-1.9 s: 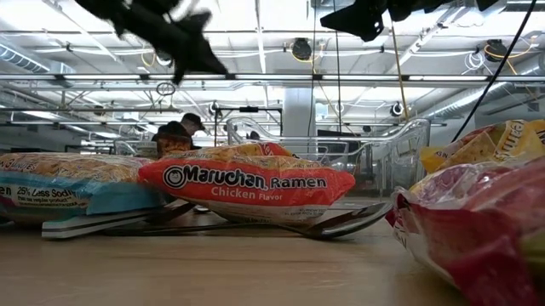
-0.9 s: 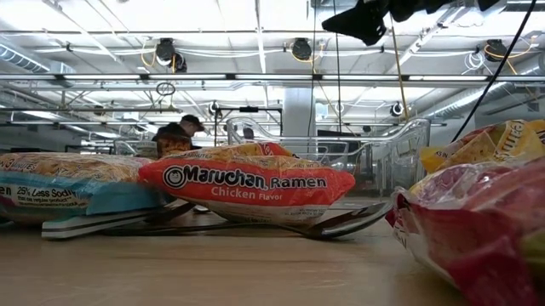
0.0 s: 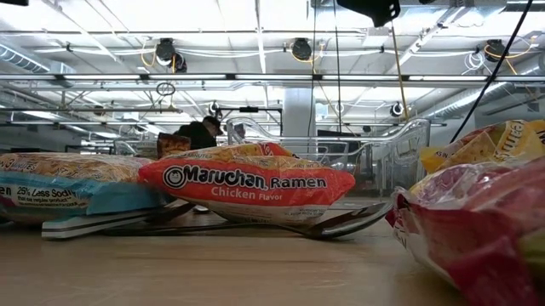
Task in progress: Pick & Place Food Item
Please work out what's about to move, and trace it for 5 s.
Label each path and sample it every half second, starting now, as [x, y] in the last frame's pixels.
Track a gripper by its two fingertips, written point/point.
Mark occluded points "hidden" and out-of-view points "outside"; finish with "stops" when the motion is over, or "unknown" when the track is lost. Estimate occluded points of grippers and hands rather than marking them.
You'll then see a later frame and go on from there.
spice jar with green label: hidden hidden hidden hidden [44, 121] [135, 108] hidden hidden hidden hidden hidden
robot's left gripper: outside outside outside outside [48, 92]/[47, 89] [137, 76]/[141, 69] [188, 58]/[193, 52] [206, 70]/[207, 69] [155, 128]/[165, 124] [141, 154]/[161, 154] [137, 189]/[157, 187]

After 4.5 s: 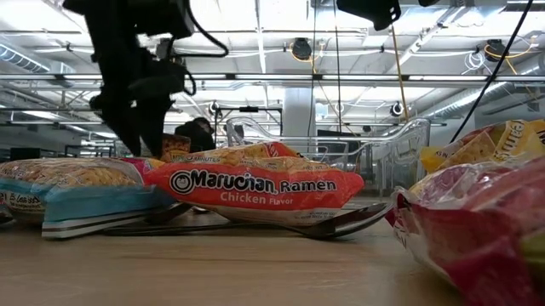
spice jar with green label: hidden hidden hidden hidden hidden hidden hidden hidden hidden [167, 72] [198, 28]
robot's left gripper: [141, 154]/[161, 154] [137, 189]/[157, 187] [134, 194]/[145, 194] [154, 190]/[171, 184] [161, 181]/[193, 171] [109, 202]/[142, 200] [137, 180]/[167, 173] [148, 188]/[172, 186] [149, 178]/[164, 173] [144, 76]/[149, 57] [178, 29]/[177, 5]
robot's right gripper: outside/[340, 4] outside/[340, 4] outside/[340, 3] outside/[340, 4] outside/[340, 4] outside/[340, 3] outside/[340, 3] outside/[340, 4] outside/[340, 4] outside outside/[242, 27]

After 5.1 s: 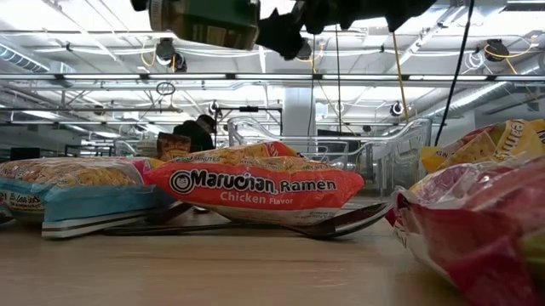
spice jar with green label: [204, 20] [237, 15] [270, 10] [290, 7] hidden hidden hidden hidden [208, 47] [206, 71] [202, 112]
robot's left gripper: [182, 27]/[181, 3] [190, 22]/outside outside outside outside outside outside outside outside [196, 80]/[206, 73] [200, 122]/[210, 115]
robot's right gripper: outside/[237, 28] outside/[237, 26] [274, 35]/[267, 54] outside outside outside outside outside outside/[301, 9] outside/[300, 12] outside/[299, 18]

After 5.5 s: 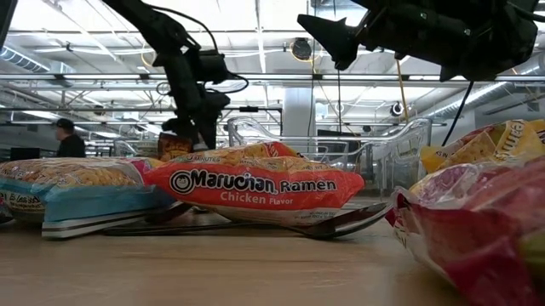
robot's left gripper: [200, 155]/[212, 150] [199, 158]/[215, 152] [201, 135]/[218, 123] [168, 65]/[182, 43] [62, 16]/outside outside outside outside outside outside outside
robot's right gripper: outside/[299, 19] outside/[298, 23] outside/[298, 24] outside/[298, 22] outside/[298, 21] outside/[302, 6] outside stops

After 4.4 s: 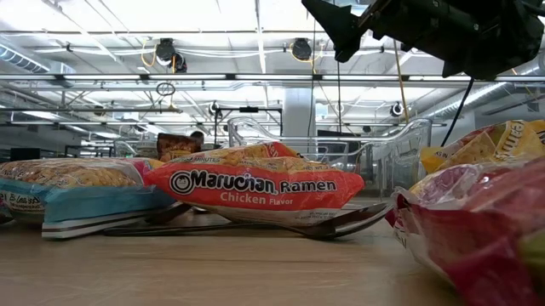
orange-red spice jar: hidden hidden hidden hidden hidden [110, 75] [200, 75] [207, 121] [195, 133] hidden hidden
robot's left gripper: outside outside outside outside outside [117, 60]/[124, 42] [191, 66]/[199, 57] [192, 109]/[200, 108] [188, 123]/[196, 122] [193, 141]/[200, 140] [199, 146]/[207, 143]

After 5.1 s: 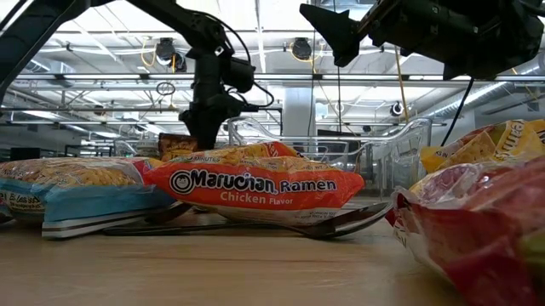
robot's left gripper: [196, 149]/[204, 147] [191, 156]/[201, 154] [187, 148]/[200, 144] [184, 69]/[194, 56] outside [138, 23]/outside [137, 25]/outside [120, 21]/outside [130, 42]/[99, 16] [135, 63]/[109, 38] [135, 67]/[108, 43]
robot's right gripper: outside/[301, 9] outside/[301, 9] outside/[301, 9] outside/[301, 12] outside/[301, 11] outside/[301, 11] outside/[301, 12] outside/[301, 13] outside/[301, 14] outside [468, 28]/[417, 69]

